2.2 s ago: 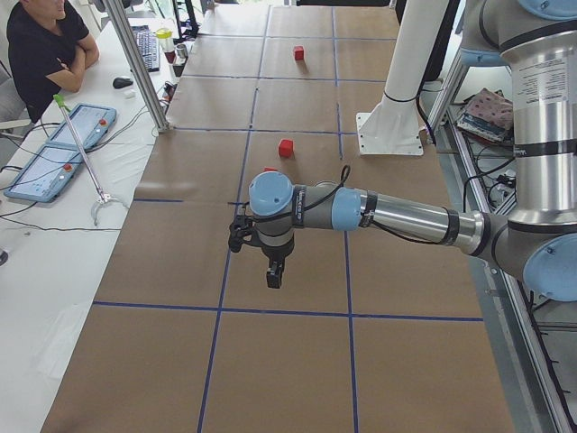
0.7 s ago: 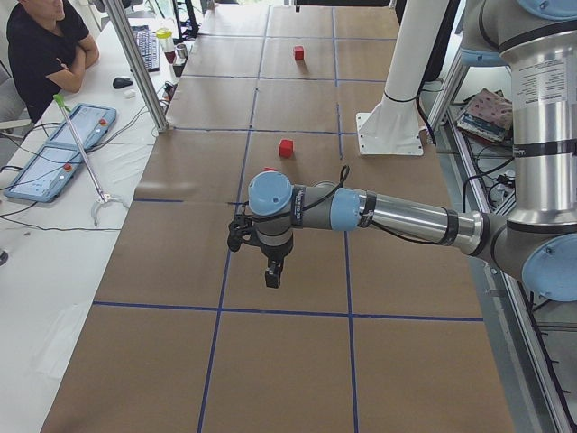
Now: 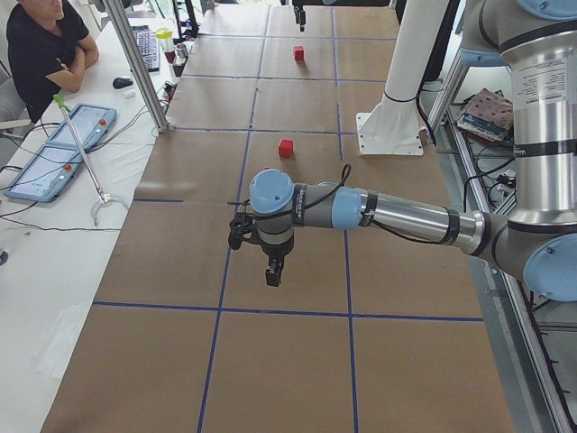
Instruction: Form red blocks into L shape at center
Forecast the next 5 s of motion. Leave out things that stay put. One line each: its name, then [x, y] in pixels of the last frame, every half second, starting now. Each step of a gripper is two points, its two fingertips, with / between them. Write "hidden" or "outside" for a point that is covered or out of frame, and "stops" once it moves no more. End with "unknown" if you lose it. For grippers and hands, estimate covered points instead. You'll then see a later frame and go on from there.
red block: [298, 53] [298, 53] [298, 53] [298, 53] [298, 53] [296, 54] [291, 56] [292, 80] [293, 104] [295, 121] [298, 126]
robot's left gripper: [277, 281]/[283, 251] [277, 281]/[284, 251] [277, 281]/[283, 251] [276, 279]/[283, 249] [276, 274]/[283, 244] [275, 270]/[283, 240] [275, 265]/[283, 235] stops
robot's right gripper: [303, 33]/[299, 25] [303, 41]/[299, 33] [302, 49]/[298, 41] [301, 53]/[297, 45] [300, 56]/[296, 48] [299, 56]/[297, 51] [293, 62]/[291, 56] [294, 92]/[293, 86] [292, 118]/[292, 111] [293, 126]/[294, 119] [296, 131]/[296, 124]

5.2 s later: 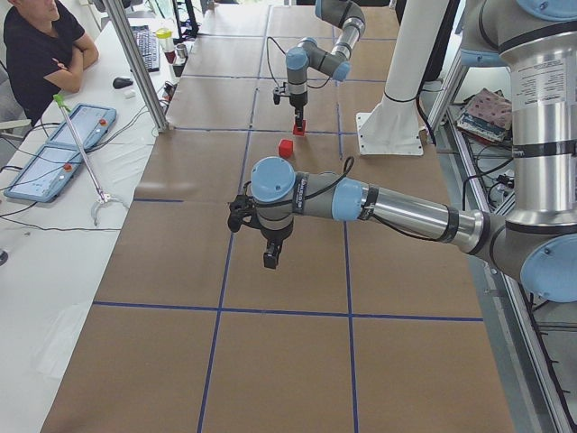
robot's left gripper: [274, 263]/[282, 233] [274, 262]/[282, 232] [275, 261]/[283, 230] [274, 259]/[283, 230] [266, 234]/[276, 207] [267, 185]/[277, 162] [278, 156]/[287, 138] [282, 152]/[289, 136] [282, 152]/[288, 137] [282, 153]/[286, 141] [282, 144]/[285, 135]
robot's right gripper: [297, 132]/[298, 125] [299, 133]/[299, 126] [299, 133]/[299, 125] [297, 131]/[298, 119] [291, 105]/[293, 95] [292, 82]/[293, 73] [301, 69]/[301, 61] [305, 65]/[305, 56] stops

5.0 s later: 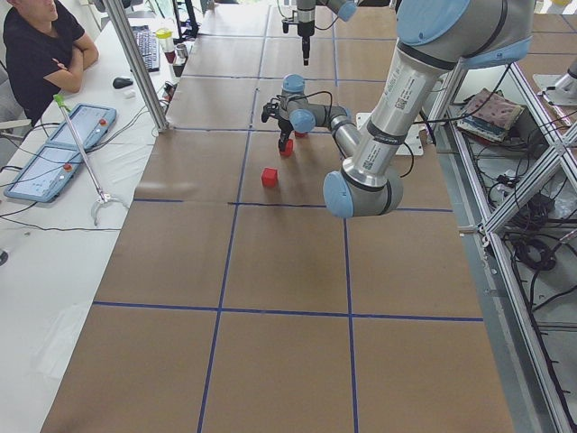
red block: [286, 148] [284, 140] [283, 132] [283, 126] [285, 126] [287, 126] [289, 127] stops
robot's left gripper: [282, 144]/[285, 135] [279, 135]/[281, 127] [279, 131]/[280, 124] [281, 131]/[281, 124] [282, 131]/[283, 123] [286, 131]/[286, 123] [287, 131]/[287, 123] [288, 132]/[288, 124] [288, 132]/[289, 124] [289, 132]/[289, 123] [289, 129]/[290, 114]

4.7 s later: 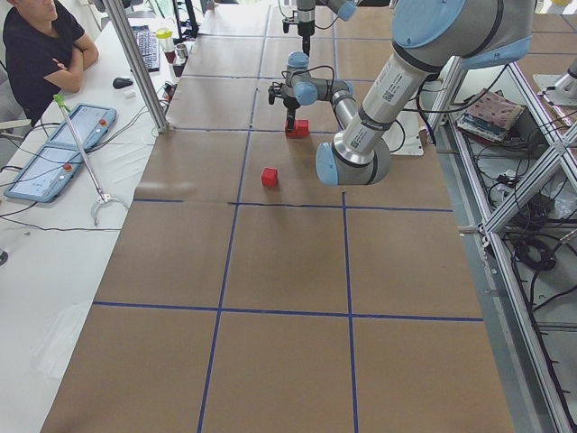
red block: [270, 177] [270, 177] [270, 177] [270, 177] [270, 177] [270, 177] [270, 177] [271, 164] [273, 145] [282, 138] [287, 135]
robot's left gripper: [289, 132]/[290, 120] [287, 129]/[288, 114] [277, 149]/[282, 134] [269, 168]/[277, 153] [266, 178]/[272, 162] [265, 182]/[270, 166] [265, 184]/[270, 169] [267, 169]/[268, 159] [273, 151]/[269, 142] [287, 143]/[277, 137] [295, 142]/[283, 139]

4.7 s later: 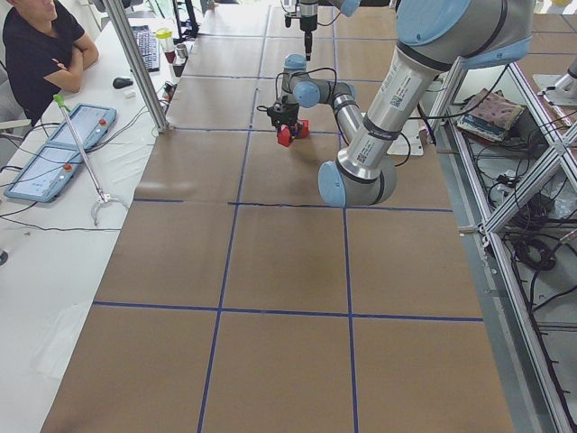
robot's left gripper: [290, 143]/[280, 138] [295, 141]/[284, 138] [295, 140]/[283, 139] [294, 139]/[282, 138] [295, 139]/[283, 138] [297, 138]/[285, 138] [297, 137]/[286, 138] [298, 137]/[287, 137] stops

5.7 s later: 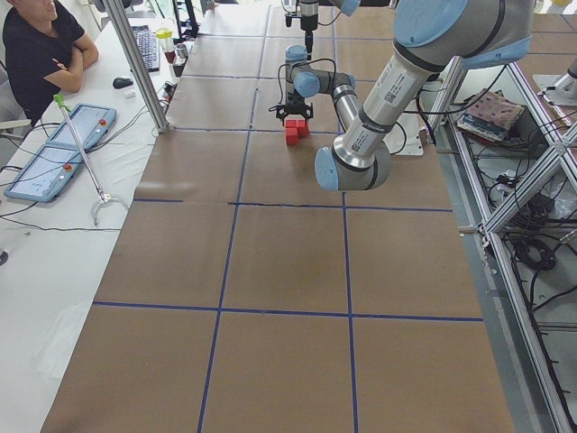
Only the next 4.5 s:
robot's left gripper: [305, 126]/[285, 126] [303, 122]/[283, 117] [300, 139]/[284, 126] [283, 170]/[275, 153] [252, 223]/[255, 200] [241, 274]/[247, 245] [259, 299]/[265, 267] [277, 305]/[281, 272] [292, 306]/[294, 274] [291, 302]/[294, 269]
robot's right gripper: [309, 63]/[308, 54] [303, 54]/[305, 46] [296, 42]/[299, 34] [292, 29]/[294, 21] [294, 15]/[293, 7] [297, 8]/[296, 2] [300, 9]/[300, 2] stops

